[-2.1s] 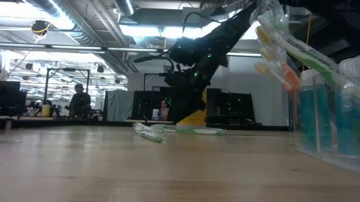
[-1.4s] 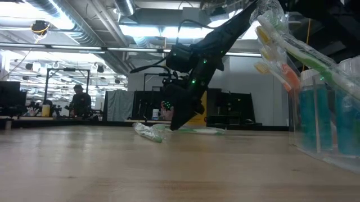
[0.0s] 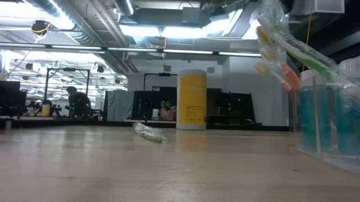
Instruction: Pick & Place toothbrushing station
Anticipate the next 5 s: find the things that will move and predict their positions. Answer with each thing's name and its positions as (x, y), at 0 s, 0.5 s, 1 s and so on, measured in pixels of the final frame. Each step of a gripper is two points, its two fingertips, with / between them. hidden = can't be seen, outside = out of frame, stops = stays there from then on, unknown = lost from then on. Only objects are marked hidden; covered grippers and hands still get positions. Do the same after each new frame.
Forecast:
wrapped green toothbrush: hidden hidden hidden hidden hidden hidden (354, 22) (353, 22) (338, 33) (332, 37) (332, 37)
left gripper: outside outside outside outside outside outside outside outside (101, 55)/(111, 53) (118, 88)/(135, 84) (142, 130)/(165, 123)

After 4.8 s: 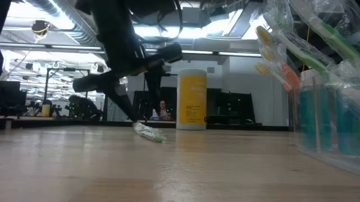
wrapped green toothbrush: (149, 132) (154, 133) (161, 119) (179, 67) hidden hidden hidden hidden hidden hidden hidden
left gripper: (136, 121)/(159, 116) (150, 137)/(170, 131) (160, 123)/(164, 122) (173, 74)/(177, 72) outside outside outside outside outside outside outside

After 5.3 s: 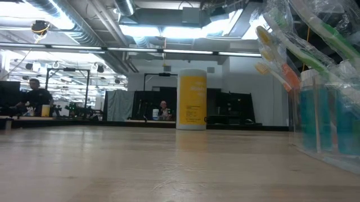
wrapped green toothbrush: (332, 37) (332, 37) (332, 37) (332, 37) (332, 37) (332, 37) (334, 36) (338, 31) (344, 23) (349, 15) (351, 11)
clear plastic toiletry organizer: (329, 123) (329, 123) (329, 123) (329, 123) (329, 123) (329, 123) (330, 123) (332, 123) (335, 121) (337, 120) (339, 119)

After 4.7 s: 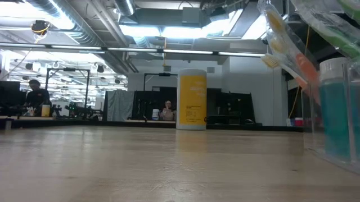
left gripper: outside outside outside outside outside outside (116, 18)/(113, 9) (102, 30)/(98, 23) (101, 56)/(99, 50) (101, 62)/(99, 55) (101, 62)/(99, 55)

